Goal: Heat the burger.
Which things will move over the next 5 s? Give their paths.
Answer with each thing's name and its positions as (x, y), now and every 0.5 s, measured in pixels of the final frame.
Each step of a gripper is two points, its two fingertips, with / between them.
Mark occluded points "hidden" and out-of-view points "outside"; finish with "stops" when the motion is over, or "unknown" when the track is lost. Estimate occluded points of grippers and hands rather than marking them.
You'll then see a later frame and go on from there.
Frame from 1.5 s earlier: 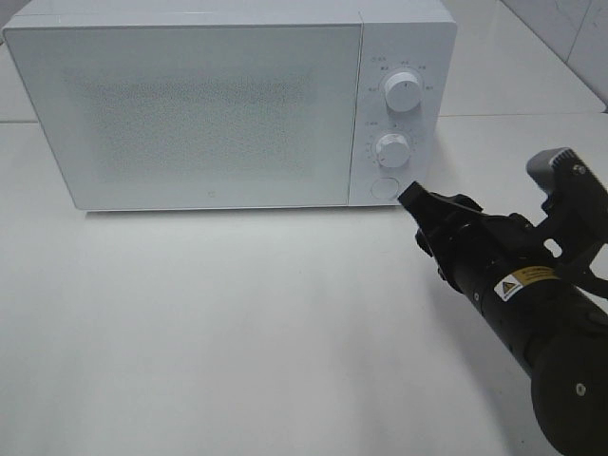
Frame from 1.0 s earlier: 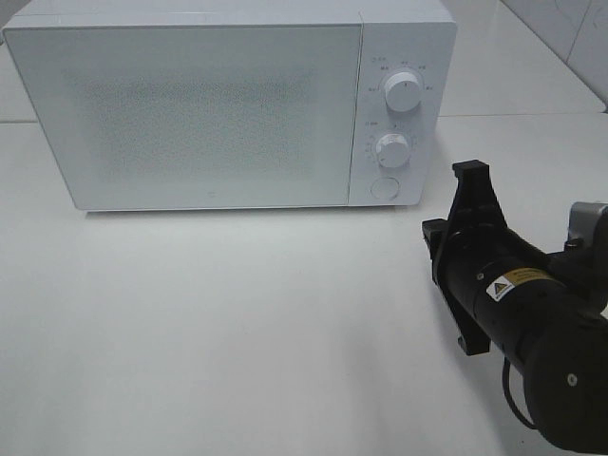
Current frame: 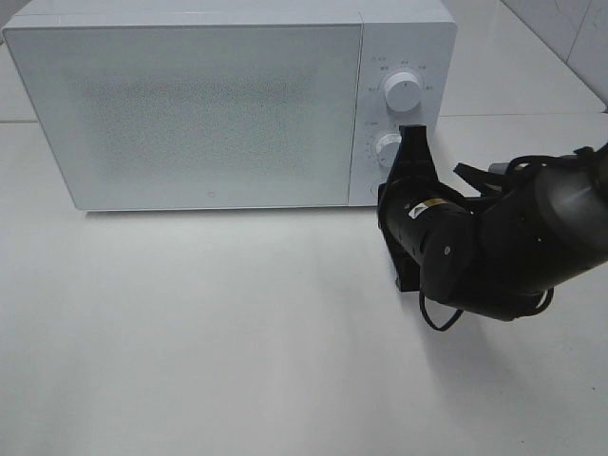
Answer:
white microwave door: (193, 117) (193, 117) (193, 117) (193, 117) (193, 118) (172, 159) (121, 207) (61, 242) stops
right gripper: (391, 189)/(389, 197) (389, 188)/(388, 195) (387, 186)/(386, 194) (385, 185)/(384, 193) (383, 184)/(382, 192) (382, 183)/(381, 191) (383, 182)/(382, 190) (384, 180)/(383, 188) (389, 179)/(388, 186) (375, 195)/(371, 203) (363, 203)/(381, 209)

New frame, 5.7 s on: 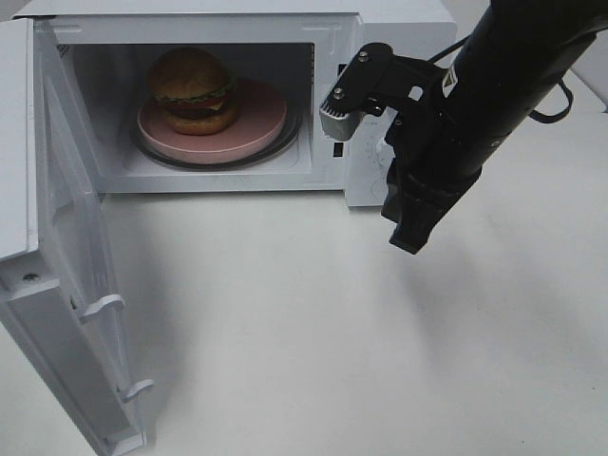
pink plate: (213, 121) (213, 121) (213, 121) (213, 121) (213, 121) (213, 121) (213, 121) (215, 122) (223, 127) (234, 133) (228, 129)
burger: (193, 91) (193, 91) (193, 91) (193, 91) (193, 91) (193, 91) (193, 91) (195, 92) (203, 95) (211, 103) (204, 96)
right gripper: (392, 165)/(395, 195) (389, 150)/(382, 201) (361, 157)/(360, 213) (302, 141)/(301, 191) (264, 133)/(263, 181) (244, 133)/(243, 180) (227, 136)/(226, 179) (220, 144)/(220, 174) (225, 155)/(225, 162) (237, 161)/(237, 169) (242, 156)/(242, 165)

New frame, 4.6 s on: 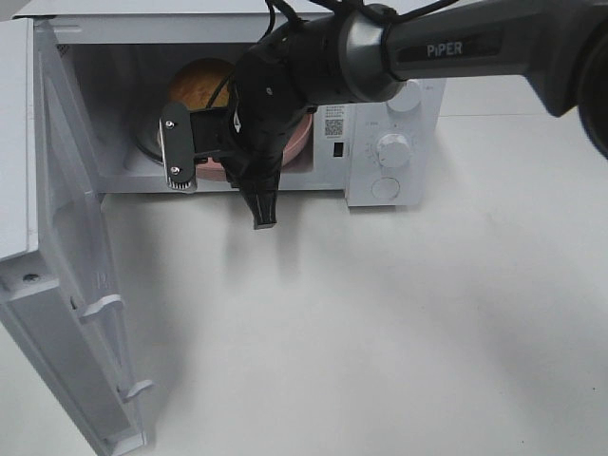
pink plate: (237, 134) (226, 128) (240, 148) (294, 176) (354, 194) (424, 227) (490, 237) (556, 247) (606, 255) (606, 256) hidden
burger: (213, 105) (201, 94) (210, 112) (261, 135) (322, 143) (389, 172) (462, 181) (535, 190) (596, 198) (606, 199) hidden
right gripper: (239, 162)/(239, 170) (243, 155)/(243, 163) (277, 167)/(279, 176) (345, 188)/(346, 199) (422, 206)/(423, 217) (491, 237)/(492, 250) outside outside outside outside outside

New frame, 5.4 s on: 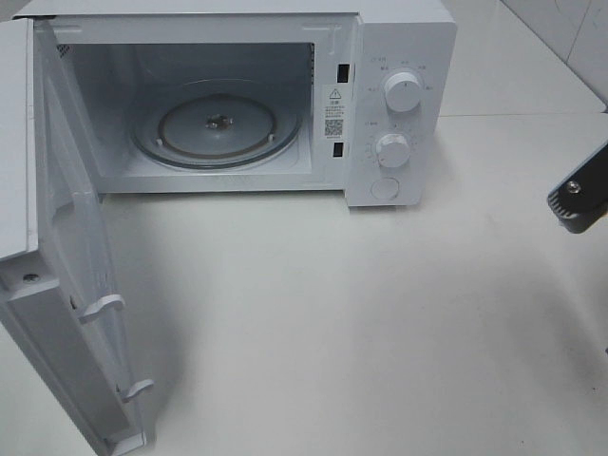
right gripper: (606, 271)/(606, 282) (606, 256)/(606, 268) (606, 272)/(606, 283) (606, 290)/(606, 301) (606, 311)/(606, 322) (606, 320)/(606, 331) (606, 328)/(604, 339) (606, 336)/(601, 348) (606, 343)/(599, 357) (606, 338)/(593, 362) (606, 335)/(585, 366)

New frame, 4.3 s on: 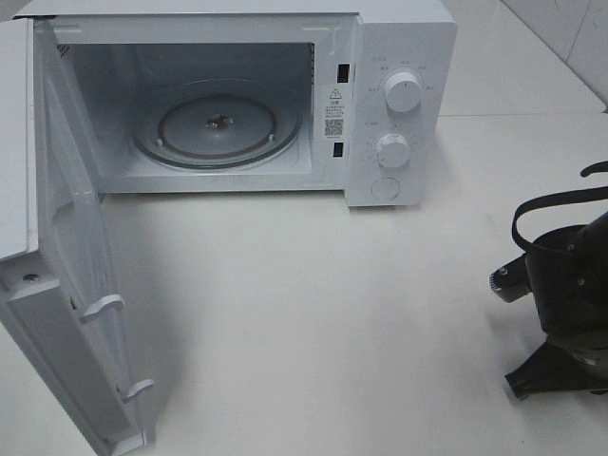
right gripper: (606, 339)/(596, 361) (606, 336)/(588, 364) (606, 333)/(581, 368) outside outside outside outside outside outside outside outside

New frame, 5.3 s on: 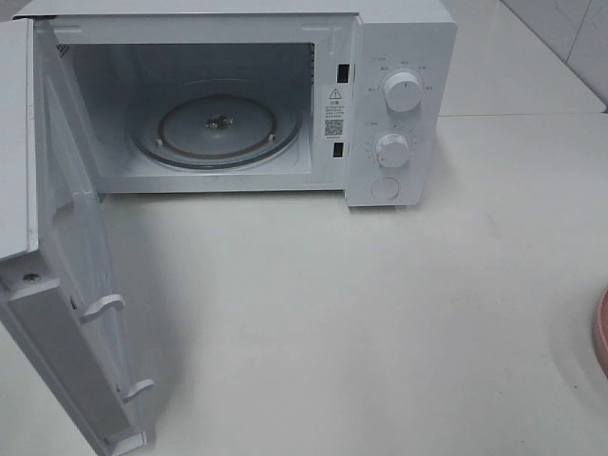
white microwave door: (59, 242) (59, 242) (59, 242) (59, 242) (59, 242) (59, 242) (64, 241) (102, 221) (177, 168) (184, 146) (191, 124)
left gripper: outside outside outside outside outside outside outside (40, 171)/(45, 180) (107, 128)/(112, 137) (145, 105)/(152, 113) (184, 82)/(191, 88)

